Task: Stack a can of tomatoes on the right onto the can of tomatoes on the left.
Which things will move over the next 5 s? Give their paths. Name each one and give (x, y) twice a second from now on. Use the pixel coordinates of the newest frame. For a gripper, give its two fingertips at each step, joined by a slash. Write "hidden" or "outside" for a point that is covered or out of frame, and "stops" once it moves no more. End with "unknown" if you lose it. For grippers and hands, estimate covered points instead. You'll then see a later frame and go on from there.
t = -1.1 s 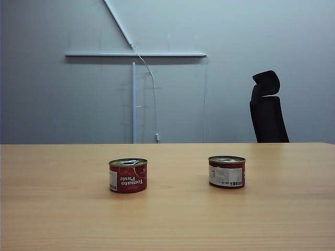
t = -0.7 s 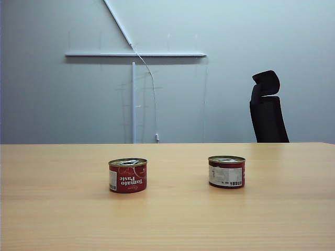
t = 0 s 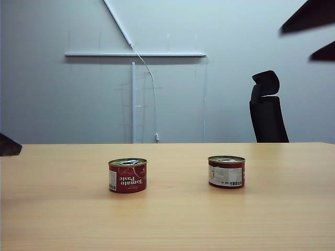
red tomato paste can with white label: (227, 172) (227, 172) (190, 144) (149, 128) (134, 144) (130, 147) (131, 145) (127, 140) (127, 140) (129, 150) (129, 150)
robot's left gripper: (22, 152)/(22, 152) (22, 152)/(22, 152) (16, 139)/(16, 139) outside outside outside outside outside outside outside outside
robot's right gripper: (280, 36)/(312, 61) (213, 160)/(246, 152) (197, 151)/(218, 152) (123, 122)/(147, 127) (117, 144)/(142, 144) (114, 145)/(140, 145) (119, 141)/(145, 142) (113, 138)/(139, 138) (111, 136)/(137, 137) (99, 112)/(141, 116) outside

